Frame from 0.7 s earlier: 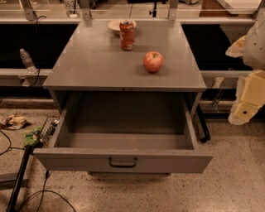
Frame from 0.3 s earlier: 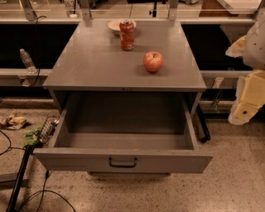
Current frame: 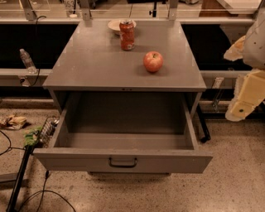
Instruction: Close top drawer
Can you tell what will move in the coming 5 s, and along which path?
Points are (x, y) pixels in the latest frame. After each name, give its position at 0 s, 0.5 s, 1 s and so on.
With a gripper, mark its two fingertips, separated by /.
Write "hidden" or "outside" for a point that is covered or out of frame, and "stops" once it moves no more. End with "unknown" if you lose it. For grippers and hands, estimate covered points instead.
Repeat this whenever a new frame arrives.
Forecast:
gray drawer with black handle: (124, 132) (124, 132) (124, 132) (124, 132) (124, 132) (124, 132) (124, 132) (124, 132) (124, 131) (125, 128) (125, 121)
robot gripper: (224, 57)/(228, 117) (215, 83)/(214, 109) (204, 105)/(202, 118) (192, 126)/(190, 135) (180, 147)/(178, 151) (177, 158)/(176, 162) (176, 161)/(174, 165) (173, 161)/(172, 165) (167, 159)/(166, 164) (163, 154)/(161, 159) (160, 142)/(159, 146)

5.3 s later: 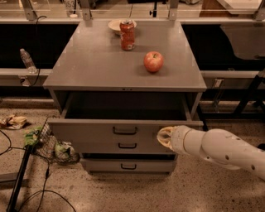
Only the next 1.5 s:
gray drawer with black handle: (125, 116) (126, 111) (126, 108) (126, 108)
robot gripper: (159, 133)/(158, 137) (157, 126)/(156, 130) (155, 120)/(154, 124) (161, 127)/(160, 132)

